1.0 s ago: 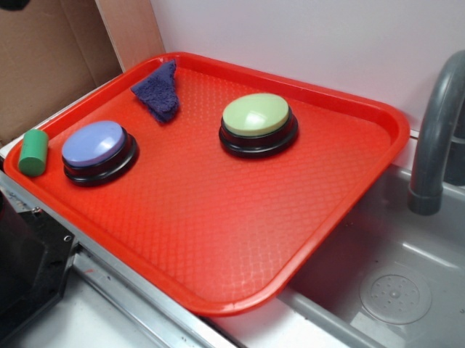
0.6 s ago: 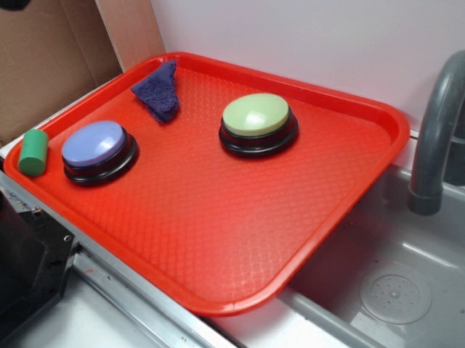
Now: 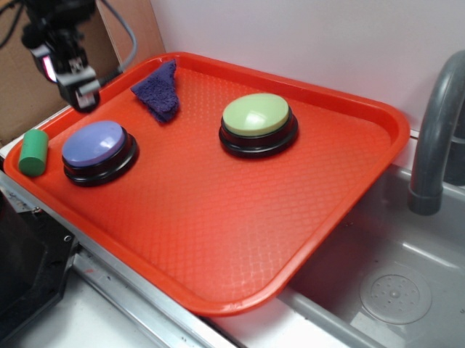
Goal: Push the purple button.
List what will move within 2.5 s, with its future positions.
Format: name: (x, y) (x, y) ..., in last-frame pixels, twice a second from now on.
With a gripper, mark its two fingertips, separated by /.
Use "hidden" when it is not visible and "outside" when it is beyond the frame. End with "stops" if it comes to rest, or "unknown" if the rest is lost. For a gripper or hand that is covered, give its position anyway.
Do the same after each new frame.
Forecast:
purple button with black base: (100, 153) (98, 155) (88, 162) (84, 165) stops
robot's right gripper: (71, 86)/(94, 110) (101, 116)/(122, 144) (110, 130)/(128, 157) (90, 104)/(106, 131) (64, 92)/(81, 118) (50, 80)/(70, 106)

